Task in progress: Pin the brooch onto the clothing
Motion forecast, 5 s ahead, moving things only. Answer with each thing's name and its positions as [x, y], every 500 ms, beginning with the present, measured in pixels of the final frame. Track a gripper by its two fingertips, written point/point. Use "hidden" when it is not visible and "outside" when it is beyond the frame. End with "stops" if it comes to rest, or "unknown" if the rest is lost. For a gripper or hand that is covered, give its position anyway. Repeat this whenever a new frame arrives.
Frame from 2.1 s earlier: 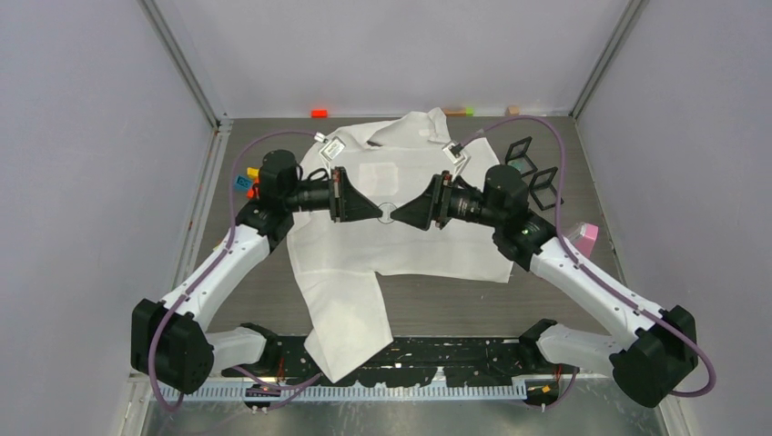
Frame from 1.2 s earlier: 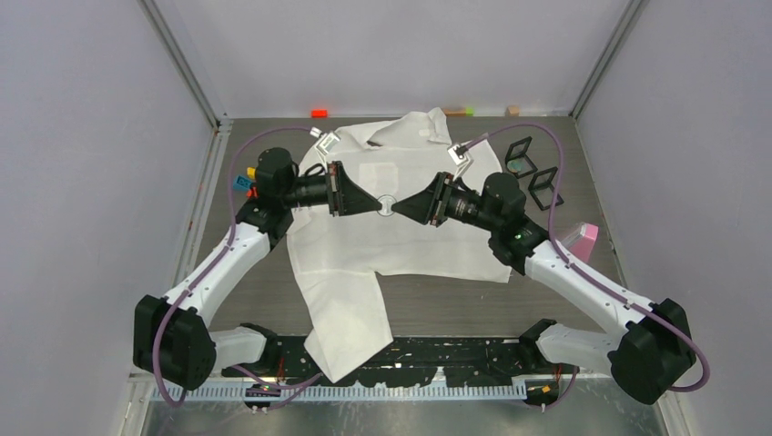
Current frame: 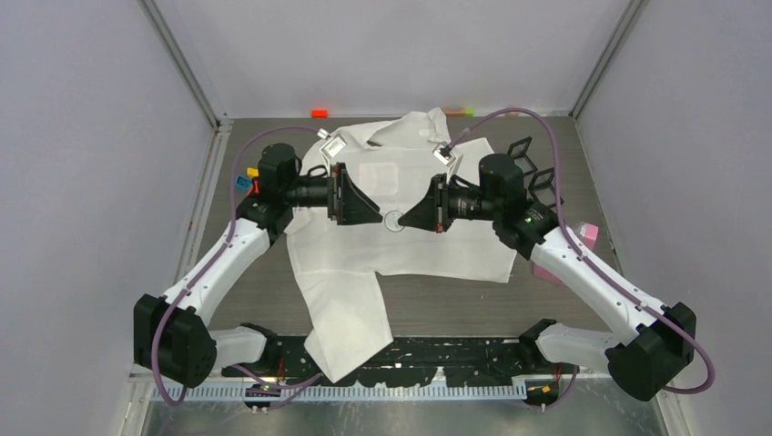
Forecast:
round brooch: [394, 220] [392, 231] [393, 231] [353, 203] [322, 224] hidden hidden hidden hidden hidden hidden
robot's left gripper: [380, 209]/[383, 217] [388, 227]/[389, 230] [392, 233]/[392, 234] [353, 205]/[354, 205] [319, 225]/[320, 224] [313, 235]/[314, 235] [315, 236]/[316, 235] [330, 241]/[331, 241] stops
robot's right gripper: [401, 220]/[401, 220] [398, 230]/[399, 230] [398, 230]/[399, 228] [385, 221]/[403, 218] [344, 243]/[360, 236] [340, 243]/[352, 236] [344, 239]/[344, 239] [350, 240]/[350, 240] [347, 240]/[347, 240] [344, 240]/[344, 240] [346, 238]/[353, 236]

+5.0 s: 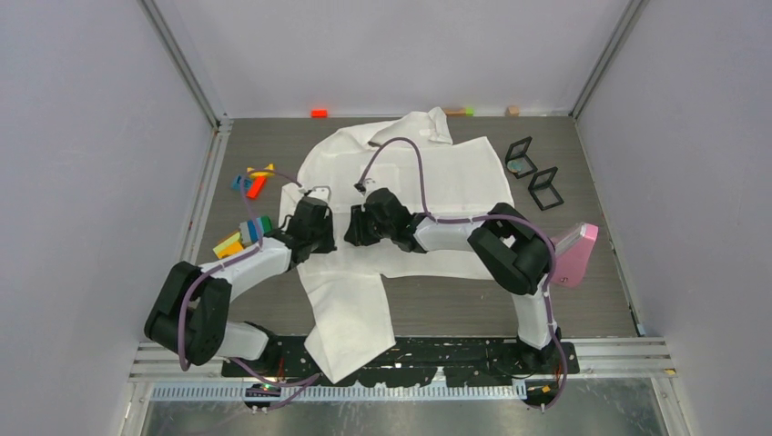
robot's right gripper: [346, 238]/[352, 236] [339, 239]/[348, 235] [345, 237]/[347, 236] [349, 238]/[349, 238] [347, 239]/[347, 239] [346, 240]/[346, 240] [344, 243]/[344, 243] [344, 248]/[344, 248] [344, 249]/[344, 249] [345, 250]/[346, 250] [356, 242]/[371, 233]

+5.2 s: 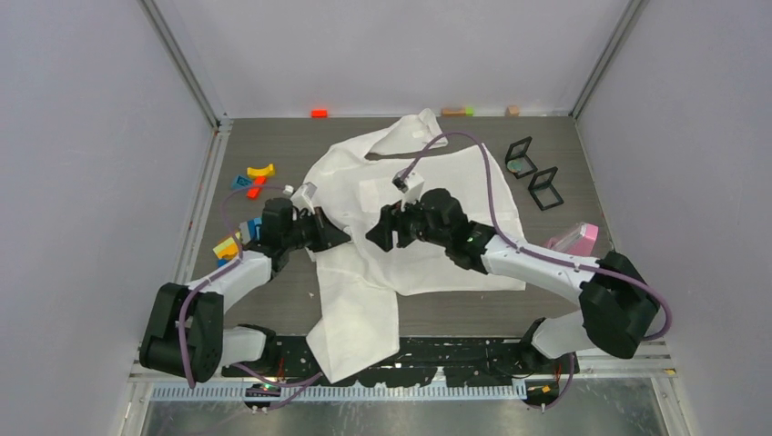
white shirt: [399, 237] [408, 245] [414, 259] [417, 266] stops
robot's left gripper: [348, 236]/[349, 236] [350, 230]/[351, 230] [354, 230]/[354, 230] [361, 241]/[361, 241] stops
robot's right gripper: [368, 235]/[384, 224] [380, 240]/[395, 226] [378, 250]/[390, 231] [369, 243]/[378, 230] [367, 246]/[372, 236] [367, 243]/[368, 241] [366, 243]/[368, 241] [366, 243]/[368, 242] [369, 241]/[371, 240] stops

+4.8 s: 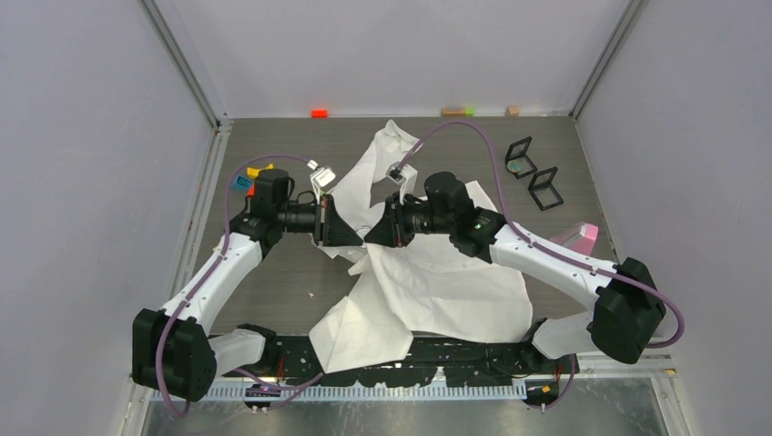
robot's left gripper: [362, 240]/[362, 240] [361, 241]/[361, 241] [359, 246]/[360, 246] [326, 233]/[347, 237] [300, 204]/[330, 207] [292, 204]/[323, 207] stops
robot's right gripper: [368, 235]/[371, 234] [368, 237]/[371, 234] [371, 229]/[379, 222] [396, 217]/[419, 210] [478, 185]/[504, 185] [501, 177]/[524, 175] [507, 170]/[525, 167] [506, 169]/[521, 167] [514, 168]/[521, 167] stops

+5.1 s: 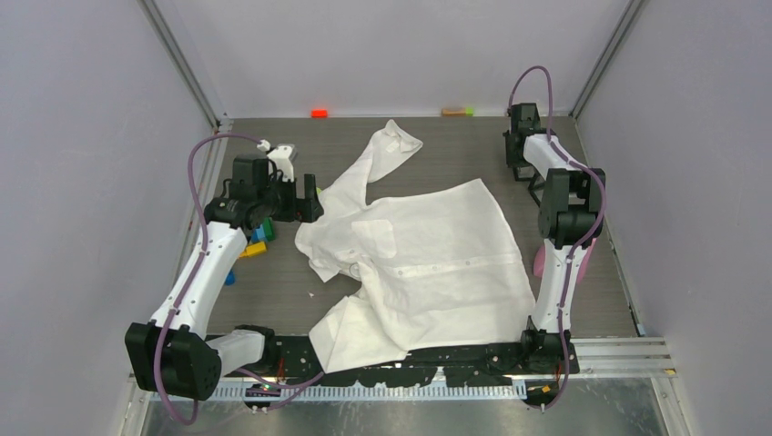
round brooch: hidden hidden [467, 163] [425, 182] [403, 198] [399, 205] [398, 214] [397, 258] [397, 262] [396, 259] [390, 217]
robot's left gripper: [291, 207]/[322, 210] [293, 207]/[323, 210] [335, 207]/[359, 217] [378, 204]/[387, 212] [389, 206]/[391, 210] [393, 208]/[393, 209] [391, 216]/[391, 216] [390, 260]/[390, 260] [389, 262]/[389, 262] [388, 258]/[391, 264] [374, 210]/[388, 224]
robot's right gripper: [518, 166]/[522, 165] [519, 166]/[519, 166] [486, 162]/[487, 162] [422, 191]/[422, 190] [406, 201]/[406, 200] [402, 207]/[402, 207] [405, 217]/[408, 210] [405, 236]/[407, 234] [398, 256]/[400, 253] [395, 255]/[395, 255] [394, 213]/[394, 213]

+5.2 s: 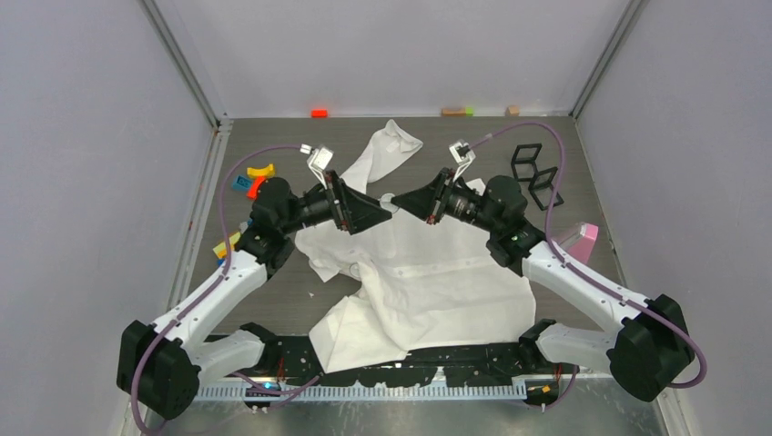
round brooch: [388, 202] [391, 180] [388, 182] [386, 194] [381, 220] [380, 221] [378, 215] [374, 212] [360, 211] [323, 206] [308, 211]
robot's left gripper: [380, 202]/[391, 212] [390, 190]/[391, 192] [392, 191]/[392, 191] [385, 197]/[385, 197] [378, 227]/[378, 228] [378, 229]/[378, 229] [377, 224]/[377, 224] [373, 221]/[374, 222] [357, 210]/[357, 210] [313, 215]/[314, 215] [305, 217]/[306, 217]
robot's right gripper: [394, 199]/[394, 199] [398, 177]/[398, 177] [395, 179]/[395, 179] [396, 186]/[402, 180] [391, 215]/[392, 210] [385, 223]/[385, 222] [383, 216]/[383, 216] [379, 214]/[379, 214] [384, 216]/[397, 210] [356, 243]/[371, 238] [322, 247]/[335, 240]

